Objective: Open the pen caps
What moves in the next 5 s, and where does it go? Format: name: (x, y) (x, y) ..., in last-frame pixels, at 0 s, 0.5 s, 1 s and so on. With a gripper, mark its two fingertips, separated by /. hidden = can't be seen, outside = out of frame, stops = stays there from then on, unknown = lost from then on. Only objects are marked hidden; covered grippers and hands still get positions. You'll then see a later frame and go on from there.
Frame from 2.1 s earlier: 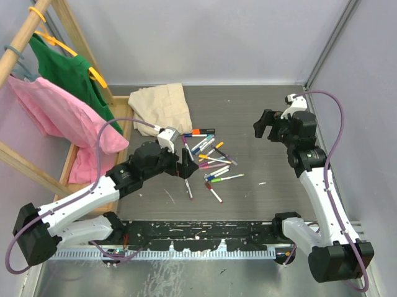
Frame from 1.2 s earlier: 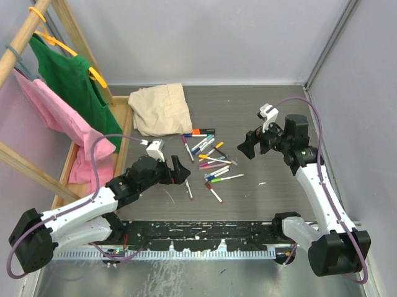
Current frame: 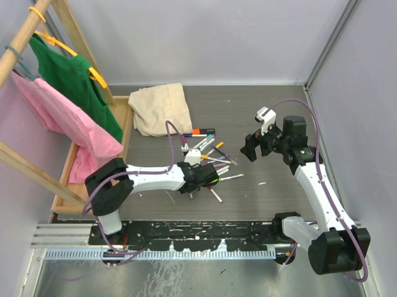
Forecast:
white pen with magenta end: (188, 186) (189, 185) (190, 185) (190, 184) (188, 182) (190, 176) (196, 166) (197, 158) (206, 150) (215, 143) (216, 143)
magenta pen cap: hidden hidden hidden hidden (190, 170) (192, 164) (197, 153) (196, 144) (204, 136) (214, 130) (215, 130)
robot's left gripper: (182, 183)/(192, 183) (185, 185)/(192, 185) (186, 185)/(191, 185) (188, 185)/(190, 185) (182, 186)/(184, 186) (193, 180)/(195, 181) (196, 169)/(197, 169) (195, 158)/(196, 158) (203, 150)/(204, 150) (217, 146)/(217, 146) (218, 147)/(218, 147)
robot's right gripper: (242, 150)/(257, 137) (241, 150)/(257, 138) (241, 150)/(257, 138) (240, 151)/(255, 138) (234, 156)/(246, 141) (229, 165)/(236, 148) (225, 171)/(229, 153) (222, 170)/(225, 154) (216, 168)/(218, 155) (211, 166)/(213, 159) (211, 161)/(212, 160)

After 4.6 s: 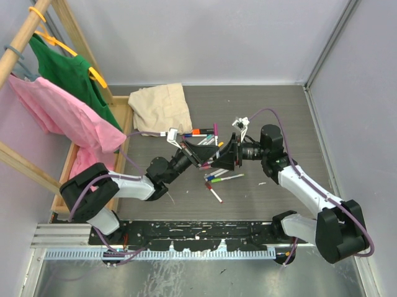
white pen with magenta end: (216, 142) (216, 144) (217, 146) (217, 150) (218, 153) stops
magenta pen cap: (215, 129) (215, 131) (214, 134) (213, 138) (212, 141) hidden hidden hidden hidden (213, 142) (212, 143)
robot's left gripper: (217, 146)/(218, 146) (216, 146)/(219, 148) (201, 145)/(206, 146) (192, 142)/(203, 142) (200, 144)/(212, 143) (205, 139)/(214, 138) (214, 140)/(215, 140) (212, 145)/(214, 145) (216, 140)/(216, 141) (217, 143)/(218, 144) (209, 142)/(214, 144)
robot's right gripper: (211, 164)/(212, 159) (211, 161)/(212, 160) (213, 163)/(214, 162) (216, 165)/(217, 163) (217, 166)/(218, 164) (216, 167)/(217, 165) (217, 167)/(218, 165) (213, 173)/(215, 164) (213, 172)/(214, 167) (214, 168)/(215, 167) (215, 167)/(215, 165)

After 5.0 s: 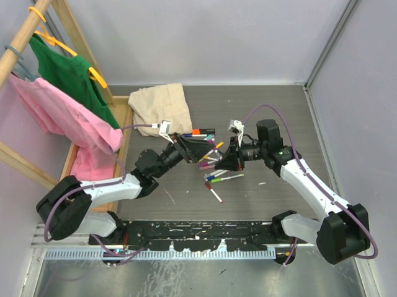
white pen with magenta end: (218, 154) (218, 153) (219, 153) (218, 153) (217, 152) (218, 152) (232, 142) (240, 140) stops
magenta pen cap: (212, 144) (213, 142) (213, 142) (207, 136) (193, 125) (179, 119) hidden hidden hidden hidden hidden
robot's left gripper: (208, 141)/(213, 144) (212, 143)/(215, 143) (215, 141)/(216, 141) (216, 141)/(216, 141) (190, 115)/(191, 115) (183, 115)/(183, 115) (181, 143)/(182, 143) (166, 161)/(167, 160) (158, 163)/(159, 163) (154, 159)/(156, 158) (151, 159)/(158, 156)
robot's right gripper: (215, 167)/(215, 165) (215, 166)/(216, 164) (215, 165)/(216, 163) (216, 165)/(216, 163) (214, 166)/(215, 164) (218, 165)/(219, 163) (231, 153)/(232, 152) (240, 148)/(242, 147) (242, 143)/(244, 142) stops

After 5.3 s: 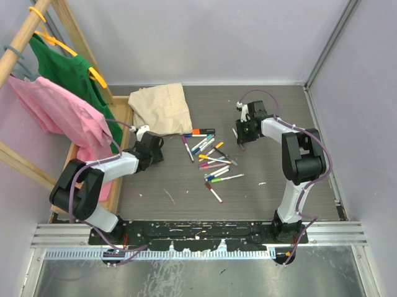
white pen with magenta end: (238, 139) (237, 139) (237, 139) (237, 139) (238, 139) (235, 139) (230, 138) (220, 140) (206, 148) (194, 160) (181, 176)
robot's left gripper: (150, 158)/(159, 156) (149, 155)/(161, 151) (150, 157)/(162, 154) (151, 157)/(163, 155) (150, 158)/(162, 155) (150, 158)/(162, 155) (147, 158)/(160, 156) (147, 164)/(157, 162) (153, 160)/(159, 159) (158, 154)/(160, 154) (154, 151)/(163, 147)
robot's right gripper: (239, 143)/(243, 142) (238, 143)/(243, 142) (238, 143)/(243, 142) (238, 143)/(242, 142) (238, 143)/(242, 142) (239, 143)/(240, 143) (236, 139)/(238, 139) (218, 145)/(219, 145) (209, 151)/(210, 151) (198, 164)/(198, 164) (184, 181)/(185, 181)

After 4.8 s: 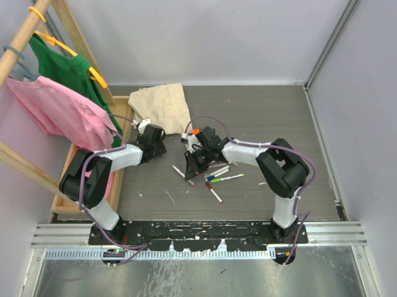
white pen with magenta end: (183, 175) (176, 177) (170, 178) (162, 181) (154, 185) (150, 187) (158, 185) (167, 179) (161, 182) stops
pink shirt: (68, 123) (69, 129) (69, 133) (69, 133) (68, 131) (69, 130) (70, 132) (71, 127) stops
robot's left gripper: (155, 151)/(162, 148) (150, 153)/(160, 148) (146, 155)/(157, 150) (146, 157)/(157, 152) (142, 166)/(152, 162) (145, 183)/(155, 179) (155, 179)/(157, 178) (165, 171)/(167, 170) (157, 178)/(163, 176) (158, 177)/(164, 176) (155, 176)/(166, 174)
robot's right gripper: (187, 178)/(188, 178) (176, 183)/(178, 182) (171, 181)/(172, 180) (168, 180)/(173, 179) (169, 178)/(173, 177) (179, 161)/(182, 159) (192, 142)/(194, 139) (195, 141)/(198, 139) stops

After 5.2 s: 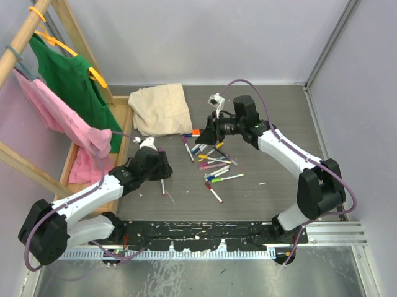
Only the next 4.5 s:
white pen with purple cap: (188, 149) (188, 149) (188, 149) (188, 149) (188, 149) (186, 150) (183, 151) (181, 152) (184, 142) (189, 137)
pink shirt: (70, 127) (71, 122) (72, 116) (73, 121) (71, 131) (71, 134) (72, 133) (73, 131) (70, 131) (69, 131)
robot's left gripper: (160, 172)/(171, 170) (172, 157)/(186, 154) (171, 152)/(184, 149) (178, 148)/(190, 146) (180, 150)/(189, 149) (182, 151)/(187, 151) (180, 156)/(181, 156) (181, 153)/(182, 153) (184, 143)/(185, 143) (190, 138)/(190, 138)
robot's right gripper: (196, 141)/(198, 138) (201, 141)/(203, 138) (204, 139)/(207, 135) (204, 139)/(207, 136) (204, 139)/(207, 136) (204, 140)/(207, 136) (204, 140)/(206, 137) (202, 139)/(204, 135) (202, 145)/(202, 139) (197, 153)/(195, 144)

